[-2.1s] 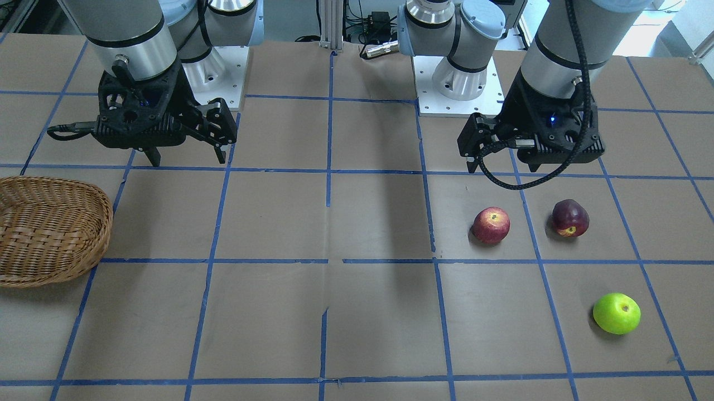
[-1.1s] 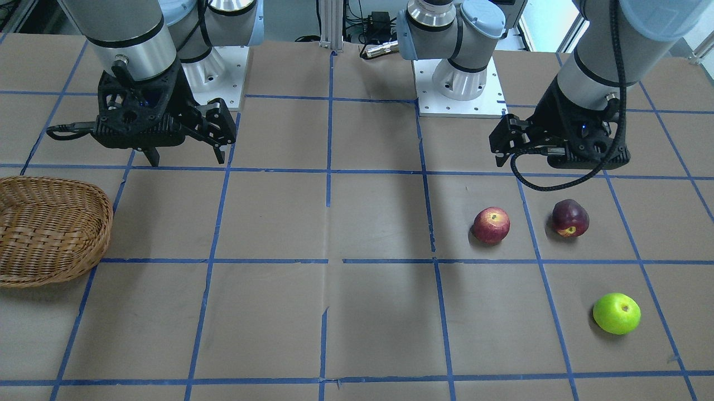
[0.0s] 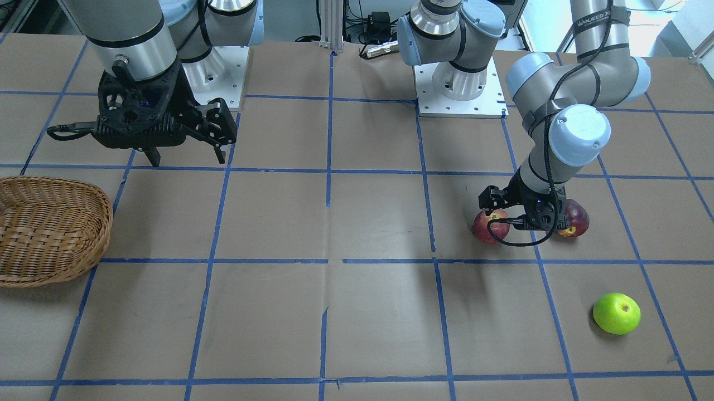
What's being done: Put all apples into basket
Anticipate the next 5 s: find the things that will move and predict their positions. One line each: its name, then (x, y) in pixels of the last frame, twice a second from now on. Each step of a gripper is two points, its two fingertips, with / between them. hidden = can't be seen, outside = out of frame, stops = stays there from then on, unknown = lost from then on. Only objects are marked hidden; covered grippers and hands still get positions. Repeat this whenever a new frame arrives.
red apple: (491, 225) (490, 226) (490, 228) (425, 232) (352, 238) (321, 245) (318, 258) (320, 273) (321, 283) stops
robot's left gripper: (528, 212)/(488, 211) (515, 220)/(477, 219) (507, 228)/(473, 228) (467, 234)/(437, 236) (353, 233)/(319, 234) (333, 244)/(300, 245) (351, 252)/(311, 253) (415, 239)/(370, 242) (556, 235)/(513, 238) (622, 225)/(581, 220) (599, 224)/(562, 216)
robot's right gripper: (221, 160)/(162, 163) (221, 160)/(161, 163) (221, 160)/(162, 163) (221, 160)/(162, 163) (221, 160)/(161, 163) (221, 160)/(161, 163) (220, 160)/(160, 163) (223, 164)/(163, 166) (283, 233)/(230, 233) (340, 279)/(294, 277) (342, 280)/(299, 279)

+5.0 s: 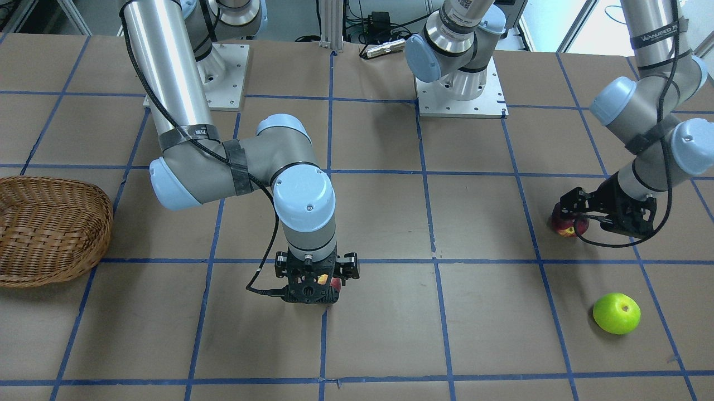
red apple: (321, 283) (321, 283) (301, 280) (228, 268) (156, 257) (78, 239) (11, 225) (7, 233) (3, 242) stops
dark purple apple: (569, 218) (570, 220) (550, 224) (481, 234) (411, 245) (359, 250) (324, 262) (305, 265) (286, 268) (290, 266) (295, 264)
robot's left gripper: (599, 224)/(562, 216) (584, 225)/(549, 216) (587, 227)/(557, 221) (573, 232)/(540, 228) (453, 249)/(420, 248) (356, 250)/(323, 248) (344, 256)/(308, 253) (383, 270)/(344, 268) (506, 269)/(466, 266) (635, 273)/(588, 268) (655, 303)/(609, 296)
robot's right gripper: (342, 280)/(299, 279) (341, 281)/(300, 279) (340, 283)/(302, 282) (320, 289)/(284, 287) (199, 265)/(160, 265) (95, 232)/(54, 239) (28, 222)/outside (2, 231)/outside (16, 219)/outside (86, 220)/(36, 238) (208, 235)/(163, 244)

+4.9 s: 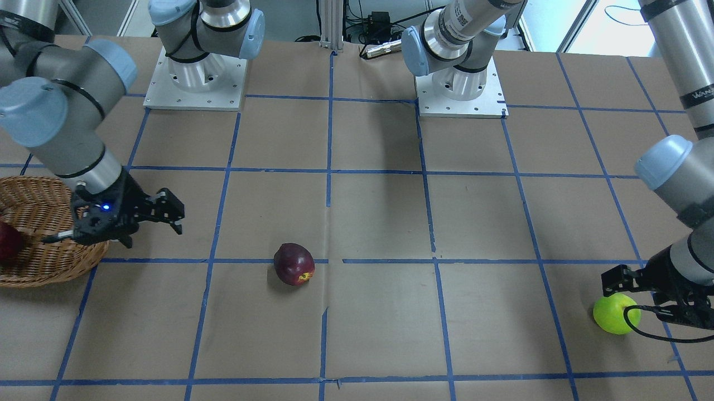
dark purple apple: (293, 264) (298, 263) (303, 262) (295, 261) (212, 252) (129, 244) (64, 238) (45, 238) (42, 237) (53, 235) (53, 234)
green apple: (616, 313) (616, 314) (617, 315) (608, 314) (545, 307) (482, 299) (418, 290) (351, 274) (332, 265) stops
robot's left gripper: (652, 299)/(606, 291) (647, 307)/(605, 300) (635, 314)/(595, 308) (632, 321)/(595, 316) (619, 315)/(581, 311) (532, 304)/(494, 305) (426, 291)/(389, 299) (346, 271)/(308, 278) (358, 263)/(318, 272) (368, 268)/(326, 279) (493, 228)/(442, 230)
robot's right gripper: (177, 232)/(131, 244) (271, 245)/(227, 254) (310, 251)/(269, 263) (326, 253)/(288, 266) (315, 254)/(279, 265) (194, 246)/(152, 256) (75, 227)/(31, 240) (49, 228)/(2, 241) (60, 223)/(12, 237) (125, 232)/(79, 244) (220, 249)/(174, 254)

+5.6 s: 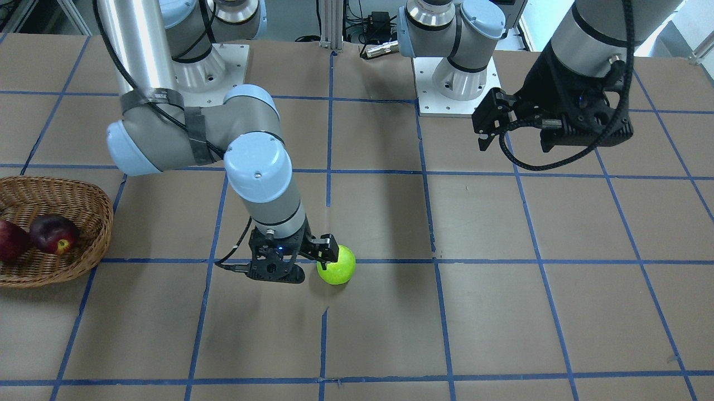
green apple: (336, 264) (336, 264) (294, 257) (221, 246) (148, 234) (83, 224) (20, 214) (7, 208) hidden hidden hidden
robot's right gripper: (322, 264)/(278, 261) (352, 266)/(311, 260) (353, 269)/(315, 263) (329, 264)/(291, 261) (196, 237)/(150, 242) (63, 212)/(14, 221) (11, 207)/outside (21, 204)/outside (27, 194)/outside (103, 168)/(50, 173) (176, 161)/(122, 158)

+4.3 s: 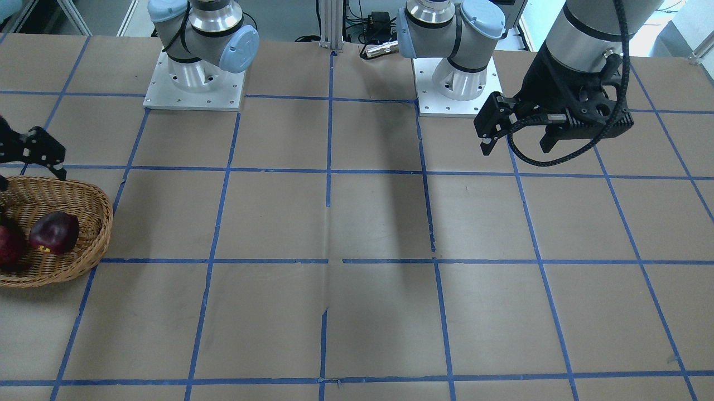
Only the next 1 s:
robot's right gripper: (63, 179)/(10, 188) (151, 161)/(98, 162) (197, 163)/(141, 157)

